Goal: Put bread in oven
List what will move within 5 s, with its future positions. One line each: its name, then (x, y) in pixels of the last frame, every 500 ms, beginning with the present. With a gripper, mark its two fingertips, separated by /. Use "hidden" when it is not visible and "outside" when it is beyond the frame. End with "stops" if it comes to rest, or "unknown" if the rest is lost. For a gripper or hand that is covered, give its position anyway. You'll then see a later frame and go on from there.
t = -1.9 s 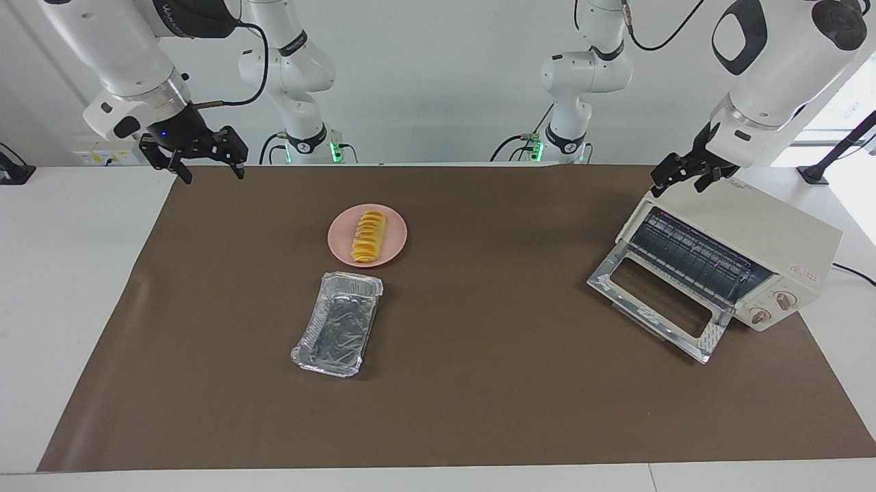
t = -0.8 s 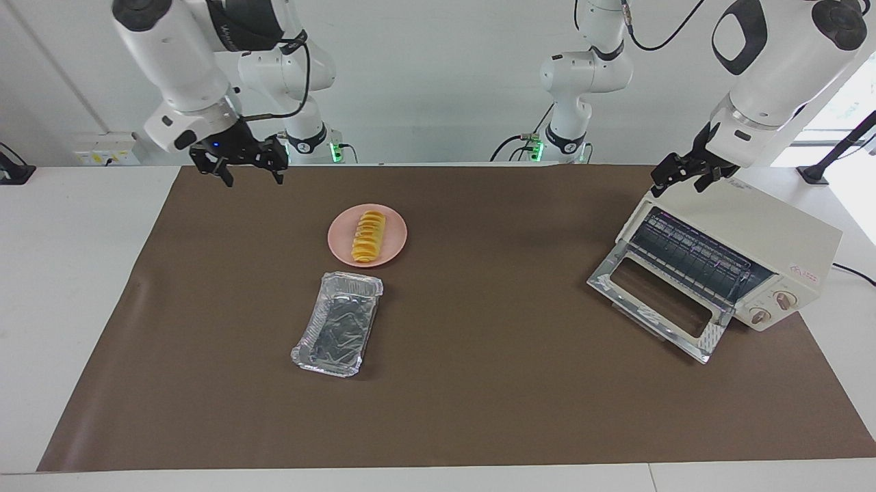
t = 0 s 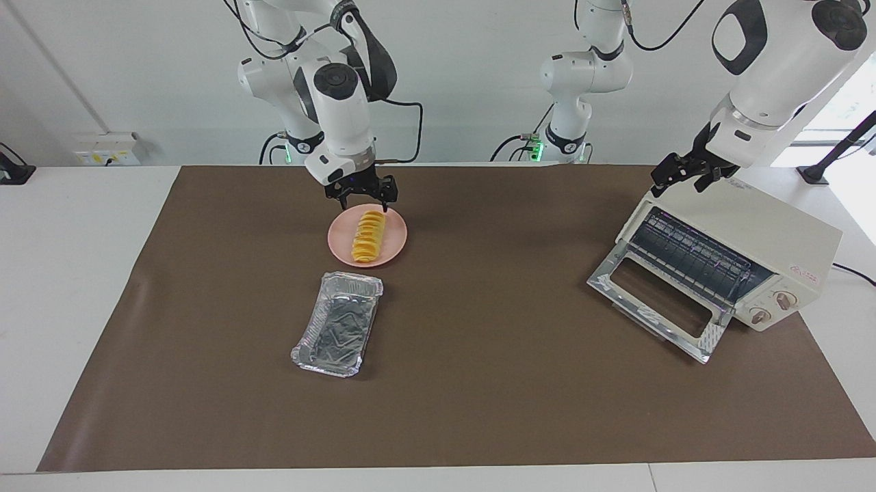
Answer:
ridged yellow bread loaf: (368, 236) (368, 236) (368, 236) (371, 236) (370, 233) (339, 260) (335, 309) (342, 324) (347, 327) stops
robot's right gripper: (346, 209)/(384, 211) (349, 230)/(383, 234) (352, 238)/(385, 243) (364, 242)/(377, 244) (366, 239)/(371, 240) (334, 266)/(339, 267) (329, 317)/(334, 318) (338, 331)/(343, 332) (336, 330)/(351, 332) (310, 316)/(349, 322) (288, 320)/(328, 324)

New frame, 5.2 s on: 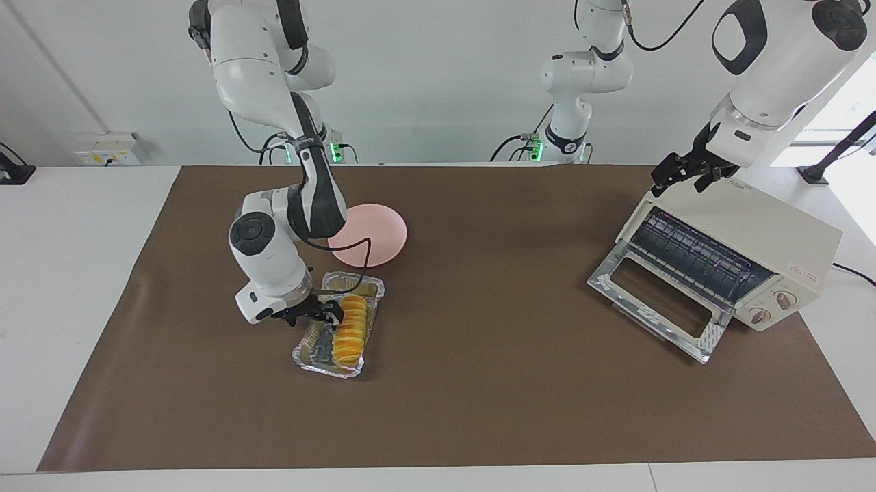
ridged yellow bread loaf: (350, 328) (351, 327) (356, 322) (387, 304) (478, 267) (513, 275) (512, 288) stops
aluminium foil tray: (339, 325) (340, 324) (346, 318) (380, 299) (475, 263) (511, 271) (511, 284) stops
robot's right gripper: (295, 323)/(332, 327) (312, 323)/(324, 324) (318, 323)/(318, 323) (344, 301)/(345, 301) (447, 259)/(448, 259) (484, 276)/(484, 276) (479, 294)/(479, 294) (468, 291)/(494, 288) (372, 282)/(414, 283) (258, 256)/(304, 252) (221, 194)/(269, 189)

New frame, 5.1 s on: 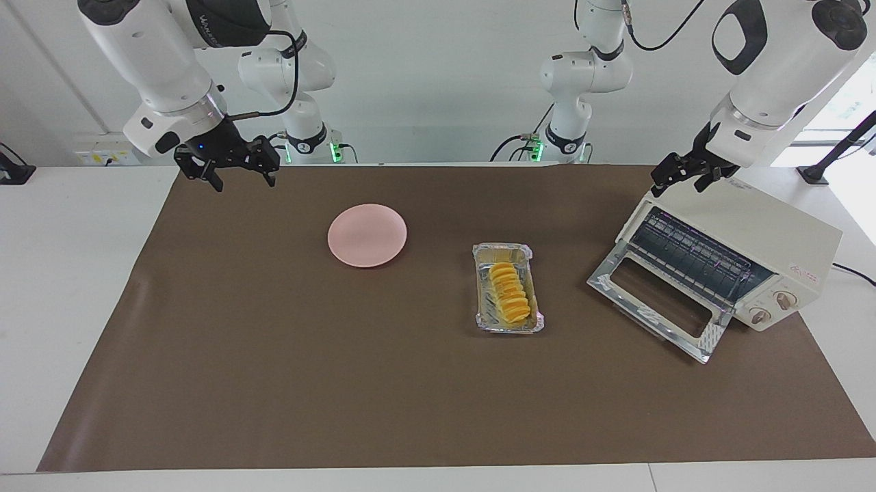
ridged yellow bread loaf: (509, 292) (509, 292) (509, 292) (509, 292) (509, 292) (509, 292) (509, 292) (510, 291) (568, 294) (641, 289) (672, 272)
aluminium foil tray: (508, 288) (508, 288) (508, 288) (508, 288) (508, 288) (508, 288) (508, 288) (510, 287) (567, 290) (643, 285) (673, 268)
robot's left gripper: (659, 193)/(699, 188) (644, 203)/(685, 199) (540, 237)/(583, 235) (479, 272)/(518, 272) (455, 275)/(492, 274) (462, 280)/(487, 277) (467, 283)/(483, 281) (477, 280)/(478, 280) (532, 283)/(533, 283) (612, 289)/(613, 289) (651, 277)/(652, 277)
robot's right gripper: (222, 187)/(271, 182) (217, 192)/(264, 188) (211, 190)/(259, 185) (204, 179)/(252, 175) stops

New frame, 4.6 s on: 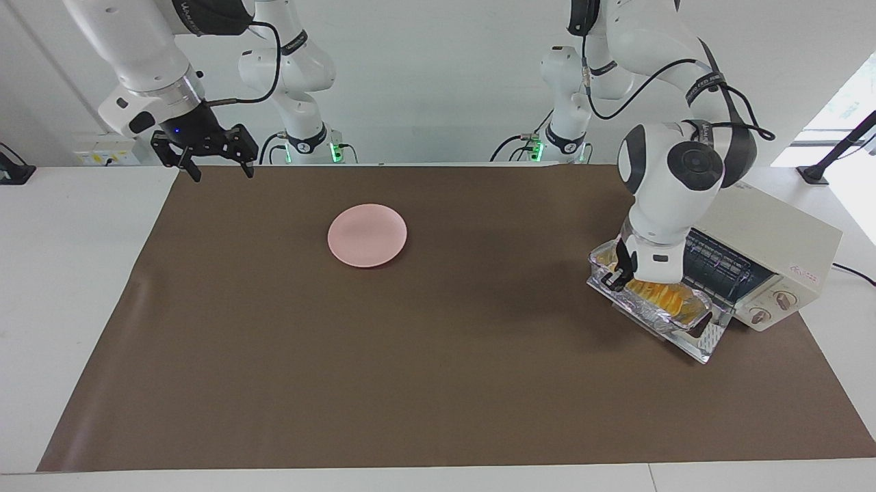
ridged yellow bread loaf: (650, 288) (675, 269) (686, 257) (691, 252) stops
aluminium foil tray: (652, 284) (676, 266) (687, 256) stops
robot's left gripper: (619, 289)/(619, 288) (654, 276)/(654, 275) (666, 264)/(667, 264) (671, 263)/(673, 261) (667, 280)/(685, 255) (685, 274)/(710, 249) (669, 197)/(709, 188) (668, 186)/(709, 180) (664, 196)/(705, 190) (657, 199)/(697, 192) (663, 195)/(704, 189)

